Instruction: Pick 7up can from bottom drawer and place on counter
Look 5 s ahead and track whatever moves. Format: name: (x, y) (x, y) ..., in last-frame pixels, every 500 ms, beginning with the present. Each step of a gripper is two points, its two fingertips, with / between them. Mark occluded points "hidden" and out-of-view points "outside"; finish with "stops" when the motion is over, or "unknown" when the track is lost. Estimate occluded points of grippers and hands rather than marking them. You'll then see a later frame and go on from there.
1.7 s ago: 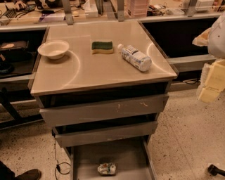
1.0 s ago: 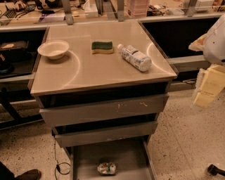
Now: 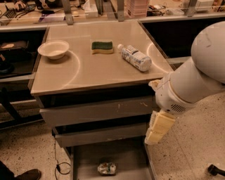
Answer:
robot gripper: (149, 84)/(147, 143) (139, 100)/(138, 157) (134, 118)/(134, 169) (131, 131)/(132, 176) (131, 132)/(131, 178) (127, 138)/(128, 178) (123, 145)/(125, 179) (120, 149)/(121, 179) (118, 149)/(118, 179) (115, 149)/(115, 179) (114, 149)/(114, 179)

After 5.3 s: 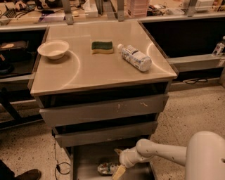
robot gripper: (114, 150)/(114, 179) (112, 150)/(110, 179) (110, 151)/(108, 179) (108, 153)/(107, 179) (107, 153)/(106, 179) (106, 156)/(105, 179) (103, 161)/(102, 175) (102, 164)/(103, 174) (102, 164)/(103, 174) (103, 163)/(103, 173) (104, 161)/(103, 172)

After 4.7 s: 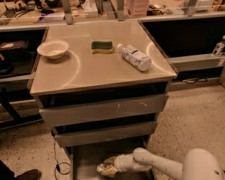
crushed 7up can: (106, 170) (107, 169) (107, 168) (108, 166) (110, 160) (111, 152) (113, 146) (112, 134) (111, 126) (111, 116) (107, 98)
robot gripper: (103, 162)/(103, 173) (105, 161)/(103, 172) (106, 160)/(103, 172) (107, 157)/(104, 170) (109, 151)/(105, 165) (111, 144)/(106, 158) (112, 137)/(107, 152) (112, 125)/(107, 141) (110, 117)/(105, 133) (110, 107)/(104, 124) (106, 88)/(100, 106)

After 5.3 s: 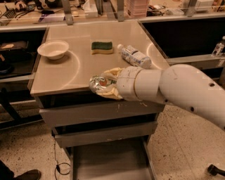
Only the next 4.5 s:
crushed 7up can: (104, 85) (102, 79) (99, 64) (92, 54) (85, 53) (79, 58) (75, 65) stops
robot gripper: (102, 74)/(97, 93) (100, 68)/(95, 86) (96, 52)/(92, 70) (90, 41)/(85, 60) (81, 40)/(78, 57) (74, 46)/(71, 61) (69, 54)/(67, 67) (67, 53)/(67, 67) (67, 53)/(67, 67) (68, 52)/(66, 68)

